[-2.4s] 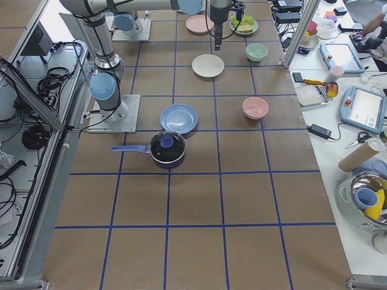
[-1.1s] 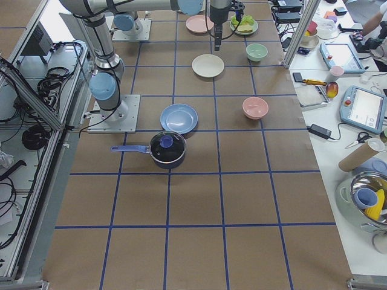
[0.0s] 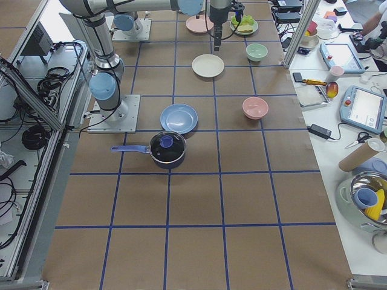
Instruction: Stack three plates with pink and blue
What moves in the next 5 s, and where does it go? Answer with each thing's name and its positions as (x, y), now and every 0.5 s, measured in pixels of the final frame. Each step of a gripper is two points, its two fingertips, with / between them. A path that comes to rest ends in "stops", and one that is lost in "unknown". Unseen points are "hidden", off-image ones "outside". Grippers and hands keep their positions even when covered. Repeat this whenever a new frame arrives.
pink plate: (200, 24) (200, 24) (200, 24) (200, 24) (200, 24) (200, 24) (200, 24) (201, 23) (209, 23) (211, 30) (210, 41)
robot's left gripper: (198, 9)/(198, 17) (198, 15)/(199, 23) (199, 19)/(200, 27) (201, 22)/(201, 30) (200, 26)/(200, 33) (199, 29)/(199, 34) (199, 31)/(199, 32) (201, 30)/(201, 31) (208, 32)/(208, 32) (207, 39)/(207, 39) (201, 48)/(201, 48)

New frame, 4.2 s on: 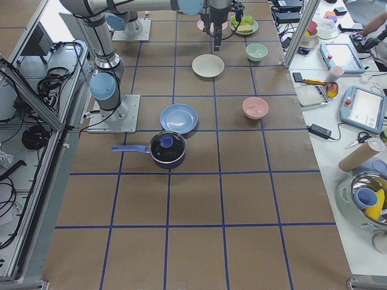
pink plate: (212, 24) (211, 35) (209, 46) (209, 54) (209, 59) (209, 60) (210, 61) (209, 63) stops
robot's left gripper: (209, 33)/(209, 34) (204, 43)/(204, 43) (199, 52)/(199, 53) (197, 62)/(197, 62) (199, 66)/(198, 66) (199, 67)/(199, 67) (199, 68)/(199, 68) (200, 68)/(199, 69) (203, 63)/(196, 69) (206, 52)/(196, 62) (214, 27)/(206, 38)
robot's right gripper: (217, 38)/(217, 50) (216, 38)/(217, 50) (216, 39)/(217, 51) (217, 39)/(217, 51) (218, 38)/(218, 50) (218, 38)/(218, 50) (218, 38)/(218, 50) (218, 38)/(218, 51) (219, 39)/(219, 52) (219, 52)/(221, 65) (206, 77)/(210, 92)

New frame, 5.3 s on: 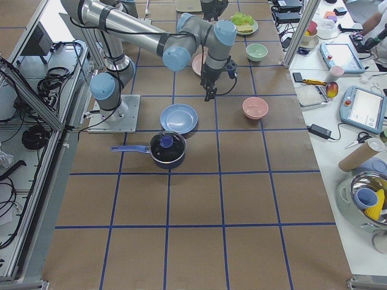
blue plate: (179, 118) (179, 118) (179, 118) (180, 117) (186, 108) (198, 85) (205, 69) (207, 67) stops
robot's left gripper: (219, 10)/(212, 21) outside/(213, 3) outside outside outside outside outside stops
robot's right gripper: (196, 99)/(200, 114) (188, 118)/(192, 132) (184, 125)/(187, 137) (183, 130)/(184, 133) (188, 126)/(188, 127) (199, 105)/(199, 105) (207, 76)/(207, 77) (207, 68)/(207, 69) (209, 70)/(209, 72) (216, 56)/(218, 68) (214, 43)/(216, 55)

